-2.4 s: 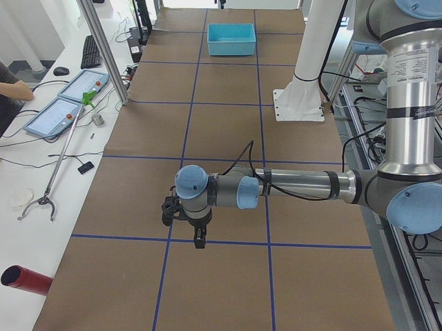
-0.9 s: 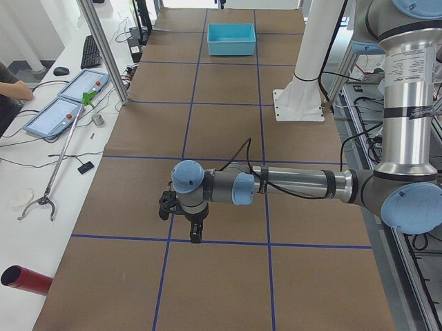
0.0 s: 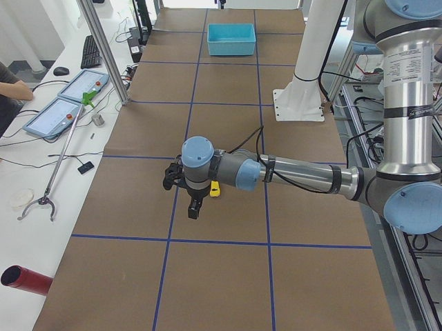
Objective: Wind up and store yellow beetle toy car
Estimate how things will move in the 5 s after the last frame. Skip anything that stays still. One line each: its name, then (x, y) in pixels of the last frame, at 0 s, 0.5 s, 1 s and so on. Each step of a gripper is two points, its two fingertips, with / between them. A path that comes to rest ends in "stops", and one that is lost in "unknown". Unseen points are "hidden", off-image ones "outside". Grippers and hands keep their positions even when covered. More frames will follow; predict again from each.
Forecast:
robot's left gripper: (196, 215)/(203, 193) (193, 194)/(206, 177) (204, 179)/(221, 167) (209, 175)/(229, 168) (210, 180)/(231, 181) (205, 181)/(226, 184) (199, 182)/(219, 184) (194, 184)/(214, 186) (196, 183)/(216, 183) (203, 181)/(222, 181) (205, 184)/(224, 184)

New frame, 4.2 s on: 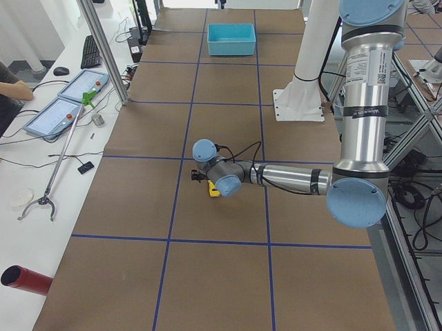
robot's left gripper: (200, 181)/(220, 181) (204, 183)/(223, 183) (205, 184)/(224, 184) (206, 186)/(223, 185) (207, 186)/(222, 186) (208, 188)/(220, 187) (207, 184)/(216, 184) (202, 166)/(211, 167) (207, 146)/(216, 148) (214, 145)/(222, 146) (216, 149)/(224, 150)

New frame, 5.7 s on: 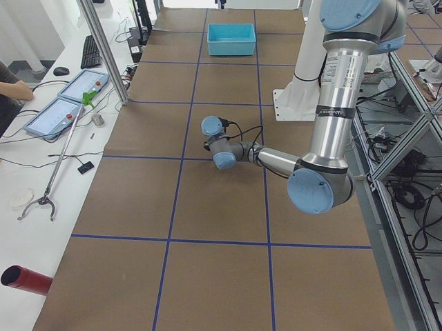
robot's left gripper: (216, 152)/(224, 153) (216, 154)/(225, 155) (217, 156)/(225, 157) (217, 157)/(225, 158) (216, 160)/(225, 161) (216, 162)/(225, 162) (216, 164)/(225, 164) (216, 166)/(225, 166) (217, 167)/(225, 168) (215, 168)/(226, 168) (211, 166)/(229, 167)

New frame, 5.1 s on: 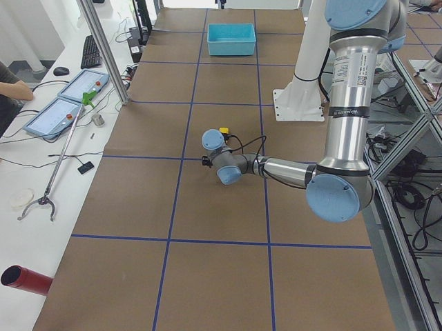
yellow beetle toy car: (224, 135) (224, 122) (225, 110) stops
robot's left gripper: (211, 166)/(229, 167) (208, 166)/(226, 167) (204, 165)/(223, 166) (195, 176)/(214, 173) (183, 205)/(202, 194) (178, 244)/(195, 223) (180, 238)/(189, 214) (178, 234)/(185, 209) (184, 237)/(190, 212) (191, 237)/(197, 212) (191, 237)/(196, 211)
robot's right gripper: (221, 6)/(215, 1) (221, 6)/(215, 1) (221, 6)/(215, 1) (221, 6)/(215, 1) (219, 4)/outside (216, 3)/outside (208, 14)/(198, 9) (208, 33)/(196, 29) (211, 41)/(197, 38) stops

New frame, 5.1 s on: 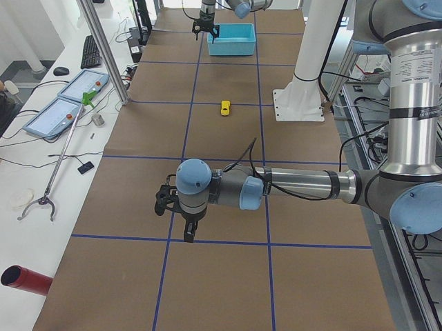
robot's right gripper: (211, 41)/(196, 38) (217, 46)/(202, 44) (220, 55)/(206, 53) (218, 73)/(202, 72) (225, 90)/(209, 90) (231, 96)/(216, 96) (233, 98)/(219, 97) (235, 100)/(221, 99) (235, 101)/(221, 100) (229, 101)/(215, 99) (228, 104)/(214, 102)

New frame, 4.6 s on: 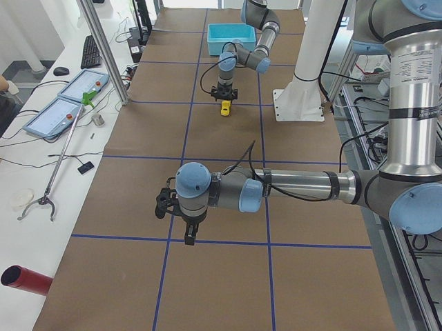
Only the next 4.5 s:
yellow beetle toy car: (225, 108) (225, 108) (225, 108) (220, 99) (204, 72) (198, 47) (206, 26) (211, 27) (215, 34) (218, 41)
robot's right gripper: (229, 101)/(215, 99) (228, 105)/(214, 103) (228, 106)/(218, 105) (223, 101)/(215, 100) (203, 73)/(195, 71) (200, 42)/(193, 40) (209, 22)/(203, 20) (219, 20)/(215, 18) (222, 24)/(217, 22) (223, 25)/(215, 22)

